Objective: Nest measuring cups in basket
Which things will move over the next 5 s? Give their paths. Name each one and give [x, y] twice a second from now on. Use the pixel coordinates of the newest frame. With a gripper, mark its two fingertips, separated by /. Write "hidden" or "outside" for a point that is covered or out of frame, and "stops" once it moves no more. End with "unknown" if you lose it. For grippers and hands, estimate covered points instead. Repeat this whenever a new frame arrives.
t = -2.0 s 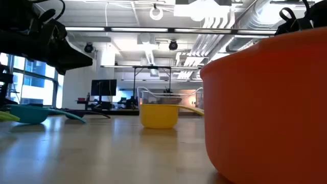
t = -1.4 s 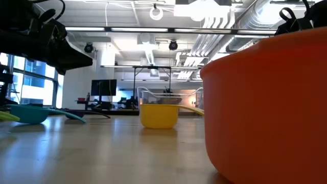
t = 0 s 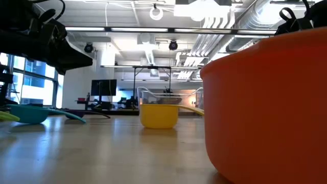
robot's left gripper: [92, 63]/[92, 61] [92, 63]/[92, 61] [92, 63]/[92, 61] [92, 63]/[92, 61] [92, 62]/[92, 59] [95, 44]/[95, 40] [92, 27]/[92, 22] [95, 15]/[94, 10] [91, 30]/[91, 26] stops
robot's right gripper: [249, 64]/[247, 69] [249, 64]/[247, 69] [249, 64]/[247, 69] [249, 64]/[247, 69] [249, 64]/[247, 69] [246, 52]/[245, 59] [255, 11]/[252, 19] [233, 13]/[235, 21] [224, 36]/[229, 43] [237, 67]/[243, 73] [254, 96]/[260, 99]

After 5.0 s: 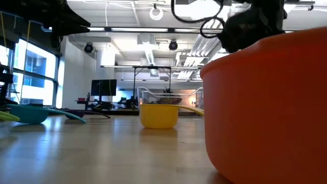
red measuring cup: hidden hidden hidden [218, 34] [228, 30] [241, 26] [254, 21] [259, 27] [263, 35] [265, 64] [266, 92]
robot's left gripper: [90, 30]/[91, 26] [90, 30]/[91, 26] [90, 31]/[91, 26] [89, 34]/[90, 30] [85, 43]/[87, 38] [80, 54]/[83, 50] stops
robot's right gripper: [254, 96]/[260, 99] [267, 123]/[272, 122] [259, 113]/[259, 113] [221, 48]/[221, 48] [229, 21]/[228, 21] [255, 14]/[254, 13] [295, 35]/[294, 35] [288, 66]/[287, 66] [326, 66]/[324, 65] outside/[319, 63] [290, 70]/[267, 64]

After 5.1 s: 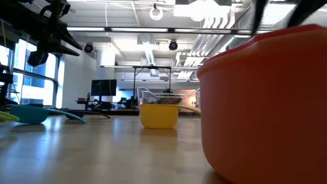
robot's left gripper: [80, 55]/[82, 50] [78, 53]/[80, 48] [77, 52]/[78, 47] [78, 52]/[79, 47] [79, 53]/[81, 49] [81, 54]/[82, 50] [88, 44]/[89, 40] stops
robot's right gripper: [264, 69]/[244, 63] [172, 3]/[173, 6] [157, 2]/[162, 7] [191, 32]/[194, 32] [227, 49]/[229, 48] [233, 60]/[237, 60] [230, 68]/[235, 67] [231, 87]/[239, 86] [245, 99]/[253, 96] [247, 104]/[254, 101] [249, 111]/[256, 109]

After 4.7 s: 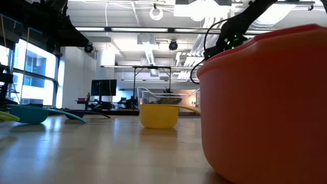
blue measuring cup: hidden hidden hidden hidden hidden hidden [216, 18] [199, 2] hidden [242, 4] [250, 13]
robot's left gripper: [88, 45]/[89, 42] [88, 45]/[89, 43] [87, 46]/[89, 43] [87, 46]/[89, 43] [87, 46]/[89, 42] [87, 42]/[88, 37] [88, 35]/[90, 30] [93, 50]/[95, 45] [93, 61]/[96, 56] [93, 63]/[96, 59] [93, 64]/[96, 59]
robot's right gripper: [246, 105]/[254, 102] [250, 114]/[256, 112] [252, 116]/[252, 115] [247, 103]/[247, 103] [247, 80]/[247, 80] [231, 60]/[231, 60] [203, 2]/[203, 3] outside outside outside [309, 37]/[308, 37]

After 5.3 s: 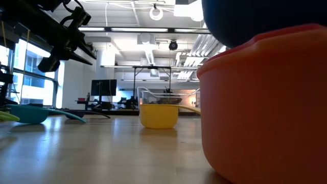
blue measuring cup: [263, 18] [261, 24] [256, 23] [259, 26] [262, 53] [265, 76] [266, 82] stops
yellow measuring cup: [162, 115] [162, 115] [162, 115] [162, 115] [162, 115] [162, 115] [162, 115] [162, 115] [162, 115] [163, 113] [164, 109]
robot's right gripper: [319, 44]/[318, 43] [305, 51]/[304, 51] [302, 39]/[301, 39] [318, 36]/[311, 33] [326, 41]/[301, 29] [221, 55]/[209, 49] [173, 69]/[171, 69] [161, 89]/[164, 91] [167, 109]/[171, 111] [170, 117]/[173, 118] [170, 115]/[170, 115]

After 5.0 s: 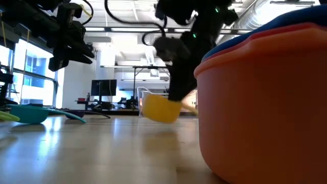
yellow measuring cup: [164, 108] [161, 31] [238, 8] [254, 17] [270, 27] [266, 74] stops
robot's left gripper: [92, 62]/[94, 58] [92, 62]/[94, 58] [93, 64]/[96, 59] [92, 64]/[95, 60] [92, 64]/[95, 60] [90, 66]/[93, 62] [89, 64]/[91, 59] [90, 14]/[91, 7] [58, 7]/outside outside outside
robot's right gripper: [169, 112]/[169, 112] [155, 45]/[155, 45] outside [207, 47]/[207, 47] [224, 42]/[218, 43] [215, 43]/[200, 43] [171, 56]/[166, 57] [154, 53]/[156, 54] [153, 53]/[155, 54] [155, 50]/[157, 50] [157, 51]/[159, 52]

